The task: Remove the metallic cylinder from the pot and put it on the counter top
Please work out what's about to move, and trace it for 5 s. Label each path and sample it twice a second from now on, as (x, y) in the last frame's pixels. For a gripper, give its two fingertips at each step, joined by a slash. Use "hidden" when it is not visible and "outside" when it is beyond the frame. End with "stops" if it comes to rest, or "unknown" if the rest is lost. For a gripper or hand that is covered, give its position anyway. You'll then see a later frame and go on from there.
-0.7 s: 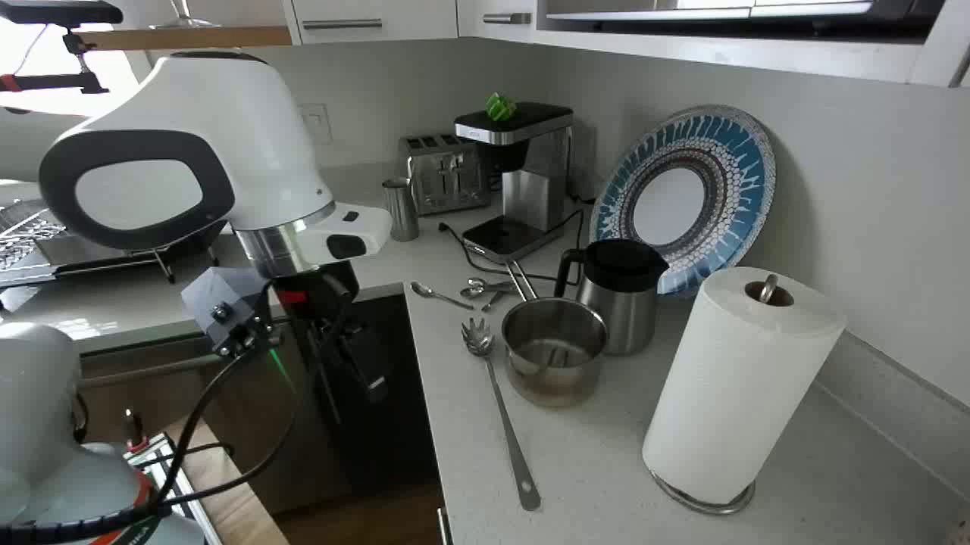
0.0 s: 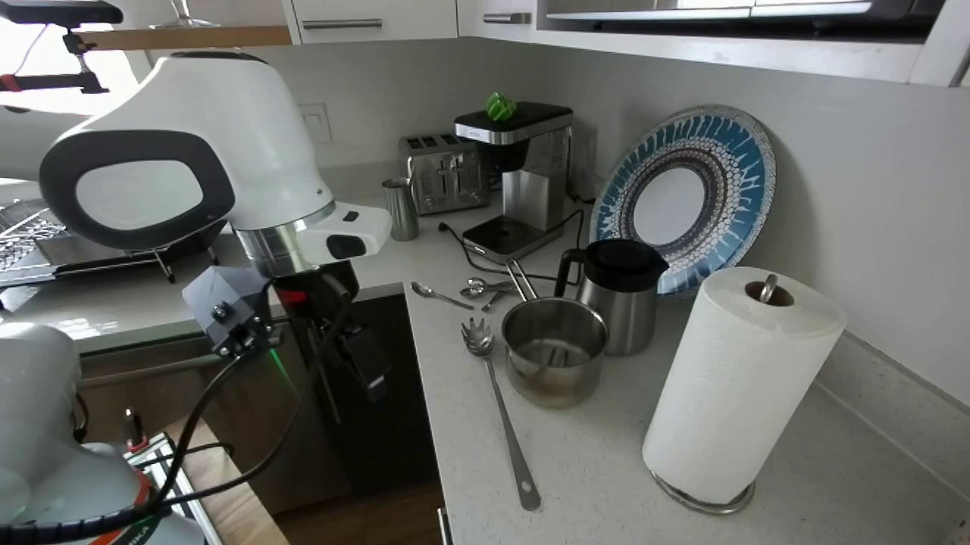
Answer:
small metallic cylinder: (556, 360) (556, 360) (556, 360) (556, 360) (556, 360) (556, 360) (556, 360) (556, 360) (556, 360) (552, 352) (547, 340)
gripper: (380, 396)/(346, 366) (435, 343)/(397, 317) (538, 313)/(487, 300) (554, 300)/(503, 290) (567, 310)/(517, 301) (587, 318)/(536, 310) (577, 334)/(528, 326) (575, 349)/(532, 340) (577, 363)/(533, 353) (575, 371)/(541, 363) (564, 365)/(546, 360)

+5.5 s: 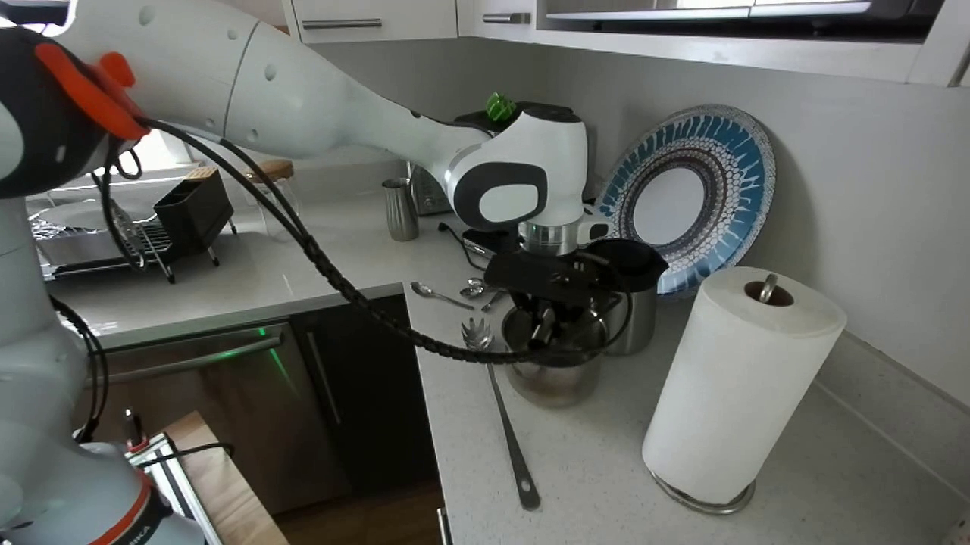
small metallic cylinder: (543, 329) (493, 296) (443, 263) (429, 259) (427, 256) (439, 256) (453, 263) (470, 252) (490, 264) stops
gripper: (557, 335)/(538, 331) (542, 289)/(521, 286) (456, 266)/(437, 264) (441, 264)/(423, 263) (438, 261)/(420, 261) (448, 253)/(434, 258) (462, 261)/(449, 267) (479, 247)/(467, 255) (498, 262)/(487, 270) stops

